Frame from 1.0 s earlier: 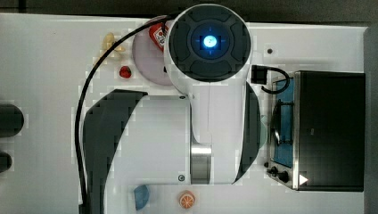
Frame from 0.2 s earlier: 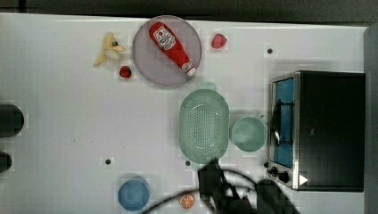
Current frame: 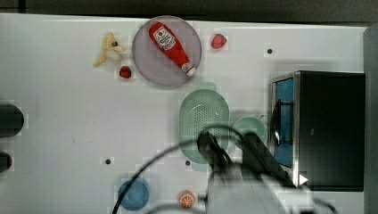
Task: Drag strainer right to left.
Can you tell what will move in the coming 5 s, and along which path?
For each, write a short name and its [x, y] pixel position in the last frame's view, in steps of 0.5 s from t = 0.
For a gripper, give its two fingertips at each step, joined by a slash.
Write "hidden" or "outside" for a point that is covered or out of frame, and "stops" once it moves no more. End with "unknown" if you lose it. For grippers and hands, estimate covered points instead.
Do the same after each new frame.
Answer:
green oval strainer: [204, 127] [204, 127] [204, 127] [204, 127] [204, 127] [195, 127] [175, 130] [158, 132] [148, 131] [127, 125] [108, 128]
gripper: [236, 177]/[211, 142] [210, 162]/[198, 135] [204, 143]/[199, 117] [194, 140]/[191, 117] [193, 139]/[190, 116] [177, 141]/[175, 117] [154, 143]/[154, 119] [137, 147]/[136, 124] [131, 144]/[130, 120] [109, 135]/[110, 112] [81, 143]/[82, 119]

